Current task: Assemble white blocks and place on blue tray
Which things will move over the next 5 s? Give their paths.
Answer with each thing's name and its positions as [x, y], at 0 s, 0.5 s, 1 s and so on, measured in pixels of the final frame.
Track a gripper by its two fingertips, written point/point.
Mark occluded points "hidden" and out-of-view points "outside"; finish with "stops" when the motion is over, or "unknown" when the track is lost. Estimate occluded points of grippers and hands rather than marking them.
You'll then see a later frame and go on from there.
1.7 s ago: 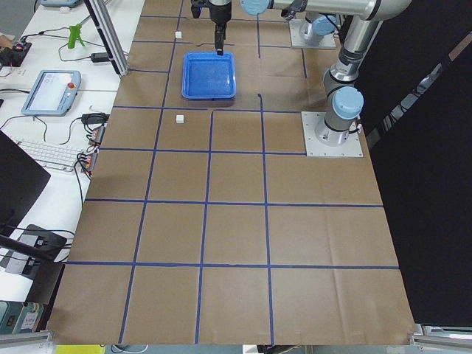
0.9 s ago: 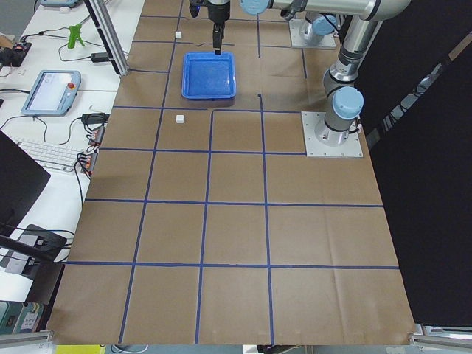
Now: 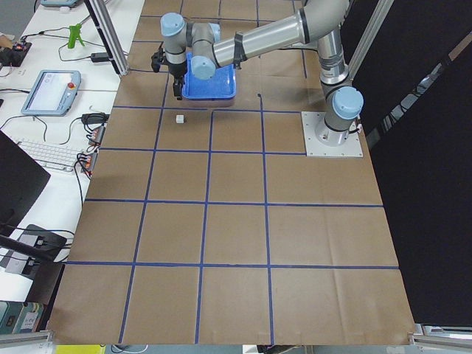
small white block: [180, 119] [180, 119] [183, 110] [187, 97] [192, 83] [199, 75] [206, 75] [209, 78] stops
robot's left gripper: [180, 100]/[183, 86] [177, 121]/[179, 107] [180, 126]/[182, 112] [179, 121]/[180, 116] [184, 94]/[188, 90] [197, 75]/[203, 74] [206, 79]/[212, 79] [205, 79]/[217, 79] [201, 67]/[219, 66] [213, 58]/[229, 51] [218, 56]/[226, 44]
robot's right gripper: outside outside outside outside outside outside [185, 1]/outside [187, 16]/[172, 16] [188, 27]/[173, 27] [189, 32]/[174, 32] [189, 34]/[175, 33]

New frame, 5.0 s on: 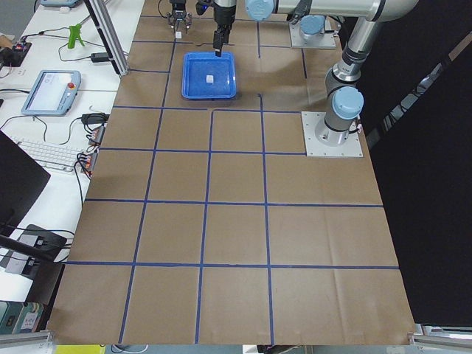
small white block: [178, 35] [180, 29] [181, 22] [184, 19] [195, 26] [201, 45] [207, 63] [209, 69] [209, 71] stops
robot's right gripper: [188, 34]/[175, 34] [185, 35]/[179, 35] [183, 29]/[177, 28] [189, 18]/[183, 18] [199, 28]/[193, 28] [205, 50]/[198, 49] [211, 66]/[205, 65] [214, 71]/[208, 71] stops

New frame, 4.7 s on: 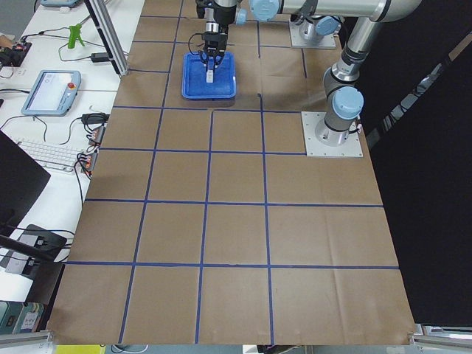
robot's right gripper: [214, 74]/[208, 73] [215, 75]/[209, 74] [215, 75]/[209, 74] [215, 75]/[209, 74] [214, 75]/[208, 74] [214, 75]/[208, 75] [214, 76]/[208, 75] [215, 76]/[208, 75] [216, 75]/[207, 75] [215, 73]/[203, 71] [206, 60]/[191, 56]

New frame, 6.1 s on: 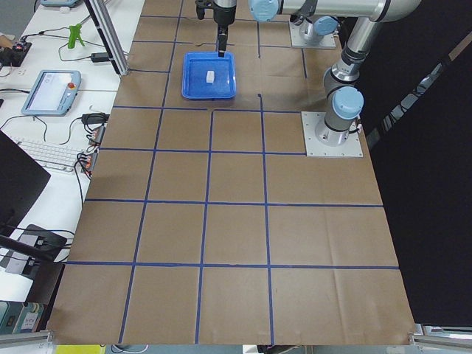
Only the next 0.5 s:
robot's right gripper: [220, 13]/[216, 5] outside

